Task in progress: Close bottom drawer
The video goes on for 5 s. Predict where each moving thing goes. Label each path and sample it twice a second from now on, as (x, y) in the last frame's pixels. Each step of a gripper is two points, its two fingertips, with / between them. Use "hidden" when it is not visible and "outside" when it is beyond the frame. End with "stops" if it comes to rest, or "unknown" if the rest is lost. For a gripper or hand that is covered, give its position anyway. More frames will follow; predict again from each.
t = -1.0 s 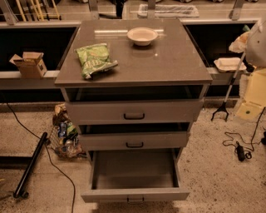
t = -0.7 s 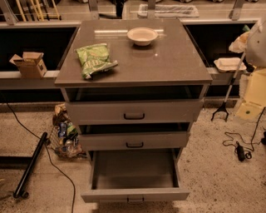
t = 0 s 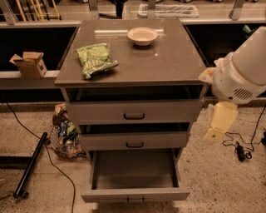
white gripper with yellow fingers: (199, 78)/(209, 141) (185, 91)/(191, 150) (176, 108)/(182, 163) (166, 127)/(171, 179) (160, 137)/(165, 186) (154, 147)/(158, 193) (151, 156)/(156, 197) (148, 164)/(154, 202) (150, 168)/(156, 205) (155, 181)/(161, 211) (158, 196)/(162, 211)

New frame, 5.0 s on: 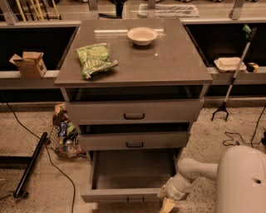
grey drawer with black handle: (135, 175) (135, 175) (135, 175) (135, 173) (135, 171) (134, 167) (134, 166) (134, 165) (134, 164) (134, 162) (134, 158)
white gripper with yellow fingers: (158, 196)/(162, 211) (159, 203)/(161, 209) (160, 202)/(161, 205) (160, 196)/(163, 209) (160, 191)/(164, 211) (161, 184)/(167, 211) (161, 183)/(166, 211) (160, 182)/(164, 203) (160, 183)/(161, 189) (160, 177)/(161, 191) (162, 165)/(164, 194)

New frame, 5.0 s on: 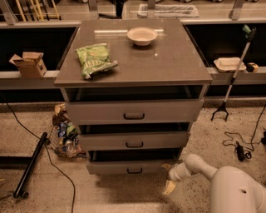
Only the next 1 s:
white gripper with yellow fingers: (162, 165)/(164, 194) (162, 160)/(164, 190) (160, 158)/(163, 188)

